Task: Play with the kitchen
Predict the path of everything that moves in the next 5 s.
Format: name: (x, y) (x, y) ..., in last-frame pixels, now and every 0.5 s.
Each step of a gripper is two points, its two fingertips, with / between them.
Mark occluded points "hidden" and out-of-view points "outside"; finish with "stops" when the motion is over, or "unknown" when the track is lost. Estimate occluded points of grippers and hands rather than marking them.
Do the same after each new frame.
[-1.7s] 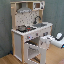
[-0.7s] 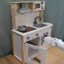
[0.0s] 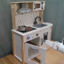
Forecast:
gripper: (42, 40)/(44, 40) (41, 42)/(43, 43) (40, 45)/(41, 46) (38, 47)/(39, 49) (36, 50)/(37, 51) (34, 52)/(35, 54) (33, 54)/(34, 57) (33, 56)/(34, 60) (33, 58)/(33, 62) (32, 58)/(33, 63) (32, 58)/outside

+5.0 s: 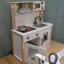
white oven door with window: (35, 56) (35, 56) (35, 56) (35, 56) (35, 56) (35, 55) (36, 55) (36, 53) (36, 52) (34, 50) (33, 49)
gripper: (32, 58)/outside (32, 59)/outside (33, 59)/outside (34, 61)/(34, 61) (35, 58)/(35, 58) (37, 56)/(37, 56) (39, 53)/(39, 53) (40, 52)/(40, 52) (40, 48)/(40, 48) (39, 46)/(39, 46) (37, 45)/(37, 45)

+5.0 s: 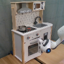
gripper: (37, 45)/(37, 45) (38, 43)/(38, 43) (40, 43)/(40, 43) (40, 41)/(40, 46) (40, 41)/(40, 46) (40, 40)/(40, 45) (38, 39)/(39, 44) (37, 38)/(38, 42) (35, 37)/(36, 41) (33, 36)/(35, 39) (32, 37)/(33, 40)

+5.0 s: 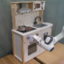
gripper: (32, 37)/(33, 40) (31, 37)/(33, 40) (31, 37)/(32, 41) (29, 37)/(30, 41) (28, 37)/(29, 41) (28, 36)/(29, 40) (28, 36)/(29, 39) (28, 37)/(29, 39) (28, 37)/(28, 37) stops

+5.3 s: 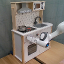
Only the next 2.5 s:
gripper: (28, 37)/(28, 37) (28, 37)/(28, 37) (28, 37)/(28, 37) (28, 37)/(28, 37) (26, 38)/(30, 36) (27, 39)/(30, 38)

